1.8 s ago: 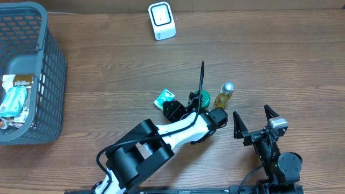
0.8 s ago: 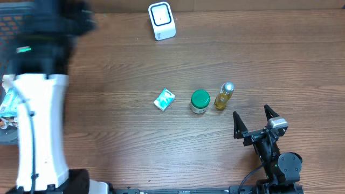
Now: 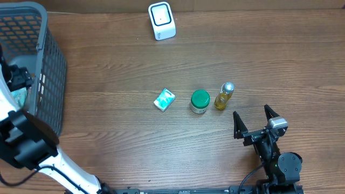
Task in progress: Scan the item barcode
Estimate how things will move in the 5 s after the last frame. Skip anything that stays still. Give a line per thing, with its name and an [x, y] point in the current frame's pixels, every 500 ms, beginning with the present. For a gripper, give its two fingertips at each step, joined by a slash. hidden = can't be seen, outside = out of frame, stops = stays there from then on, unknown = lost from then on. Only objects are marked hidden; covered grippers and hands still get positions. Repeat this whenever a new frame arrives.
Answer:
brown and white snack pouch: [15, 101] [15, 101] [15, 101] [16, 101] [19, 99] [19, 99] [19, 99] [20, 96] [18, 71] [15, 45] [8, 53]
long teal wipes packet: [13, 101] [13, 101] [15, 100] [17, 99] [20, 96] [20, 96] [20, 97] [20, 94] [15, 75] [10, 55] hidden
robot's left gripper: outside/[29, 89] [10, 108]/[38, 98] [17, 104]/[43, 94] [18, 97]/[41, 87] [23, 92]/[48, 81] [16, 92]/[41, 82] [13, 95]/[37, 84] [28, 98]/[49, 88] [36, 94]/[42, 91] [10, 48]/[17, 44] outside

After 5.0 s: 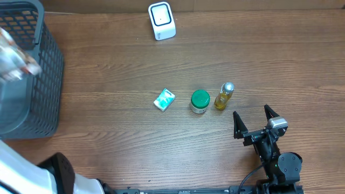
brown and white snack pouch: [8, 53] [96, 58] [135, 93] [137, 108] [138, 112] stops
long teal wipes packet: hidden [84, 64] [128, 88] [129, 103] [129, 107] stops
robot's left gripper: outside [91, 55]/[100, 53] [131, 86]/[138, 87] [122, 104]/[145, 106] [99, 58]/[129, 55] [72, 57]/[101, 49] stops

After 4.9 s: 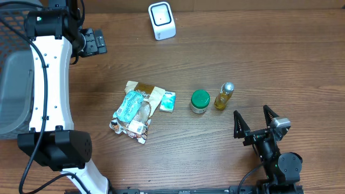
robot's right gripper: [238, 111]/[265, 107] [257, 109]/[290, 104] [252, 92]/[286, 94] [245, 86]/[275, 89] [250, 69]/[283, 72] [242, 73]/[274, 72] [245, 82]/[278, 83] [239, 78]/[269, 82] [231, 86]/[258, 88] [221, 90]/[247, 90] [224, 90]/[247, 93]

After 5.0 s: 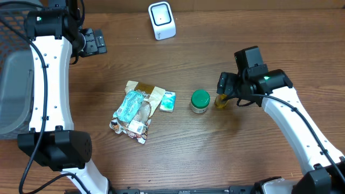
yellow bottle with silver cap: [224, 96] [224, 96] [224, 96] [224, 96] [224, 96] [224, 96] [224, 96] [224, 96] [221, 92] [212, 90] [204, 93]
robot's right gripper: [224, 90]/[247, 93] [220, 94]/[240, 97] [221, 93]/[240, 96] [225, 95]/[236, 96] [219, 96]/[243, 94] [220, 95]/[241, 93] [221, 95]/[239, 94] [223, 94]/[235, 94] [232, 83]/[240, 84] [219, 86]/[223, 87] [205, 94]/[208, 94]

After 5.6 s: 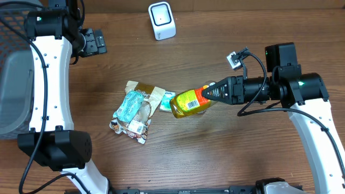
yellow bottle with silver cap: [195, 100] [199, 96] [203, 92] [207, 87] hidden hidden hidden [162, 4] [164, 6] [166, 7] [201, 25]
robot's right gripper: [203, 96]/[206, 95] [203, 96]/[206, 95] [203, 96]/[206, 95] [213, 85]/[219, 85] [221, 25]/[229, 24] [169, 25]/[174, 19] [162, 15]/[166, 9] [166, 13]/[170, 7] [167, 19]/[169, 13] [169, 11]/[172, 6] [200, 16]/[208, 11]

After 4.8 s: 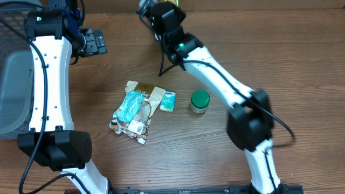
yellow bottle with silver cap: [169, 5] [247, 54] [258, 85] [258, 83] stops
robot's right gripper: [171, 15]/[176, 9] [249, 53]/[257, 52] [261, 80]/[270, 82] [252, 80]/[279, 86] [253, 63]/[282, 70] [212, 74]/[240, 74] [193, 94]/[219, 92] [194, 102]/[218, 102] [191, 104]/[215, 101] [196, 103]/[211, 101] [202, 99]/[217, 99]

